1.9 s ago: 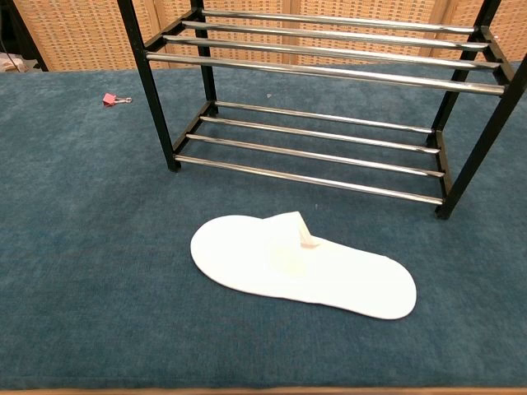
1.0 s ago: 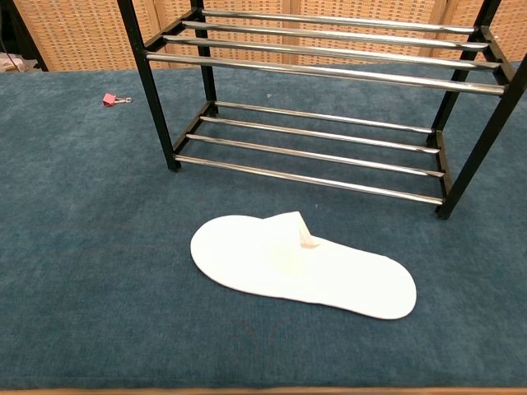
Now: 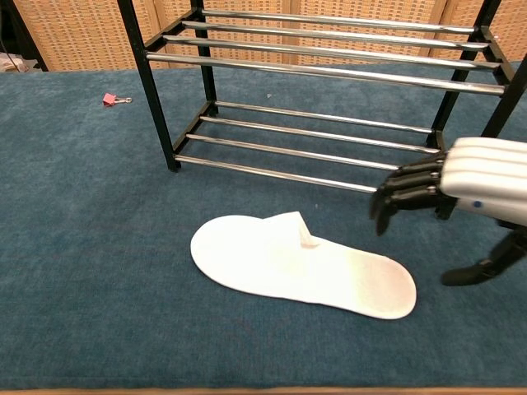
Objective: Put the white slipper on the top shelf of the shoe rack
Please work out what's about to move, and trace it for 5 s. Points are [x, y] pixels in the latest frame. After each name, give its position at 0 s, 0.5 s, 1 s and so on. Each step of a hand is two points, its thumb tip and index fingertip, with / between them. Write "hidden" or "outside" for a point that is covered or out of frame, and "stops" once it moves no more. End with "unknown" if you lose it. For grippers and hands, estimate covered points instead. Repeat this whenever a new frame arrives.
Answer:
white slipper: [301, 266] [301, 266] [301, 266] [301, 266] [309, 268] [316, 261] [324, 257] [351, 250] [380, 179] [410, 123] [404, 118]
black and silver robot hand: [443, 279]/[380, 234] [348, 253]/[289, 214] [316, 250]/[261, 216] [287, 244]/[251, 229] [297, 237]/[272, 224] [307, 224]/[289, 210] [320, 215]/[303, 199] [353, 206]/[328, 190] [398, 128]/[366, 109] [429, 61]/[395, 37] [422, 58]/[394, 34]

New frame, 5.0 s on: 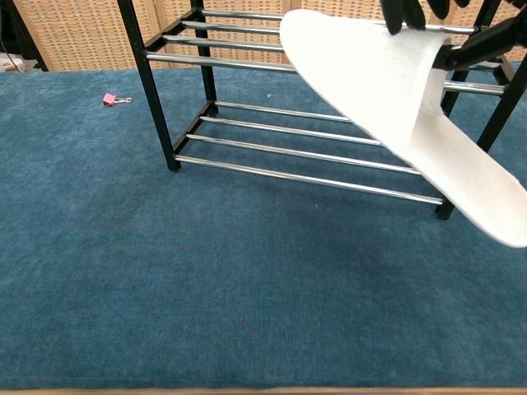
white slipper: [404, 118] [385, 138] [379, 142] [379, 129] [373, 116] [366, 92] [372, 74] [369, 63] [367, 57] [356, 48] [362, 48]
black and silver robot hand: [422, 58]/[394, 34] [398, 78]/[375, 56] [380, 83]/[362, 63] [376, 65]/[364, 46] [366, 52]/[357, 34] [363, 36]/[361, 19] [368, 18]/[367, 3] [368, 9]/[368, 0] [370, 5]/[369, 0] stops

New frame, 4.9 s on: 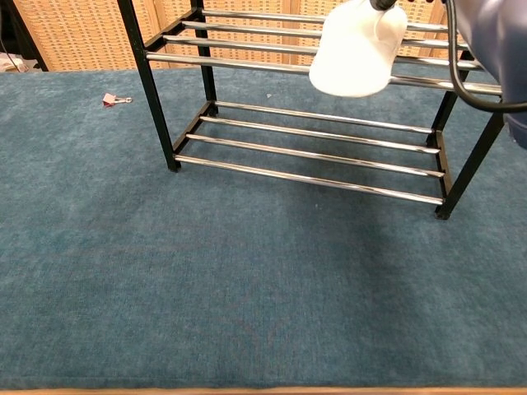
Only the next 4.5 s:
white slipper: [359, 48] [375, 48] stops
black and silver robot hand: [371, 2]/[369, 0] [370, 1]/[366, 0] [363, 23]/[354, 0] [352, 35]/[339, 0] [353, 45]/[334, 0] [350, 64]/[327, 9] [375, 126]/[330, 71] [486, 161]/[431, 103] outside outside

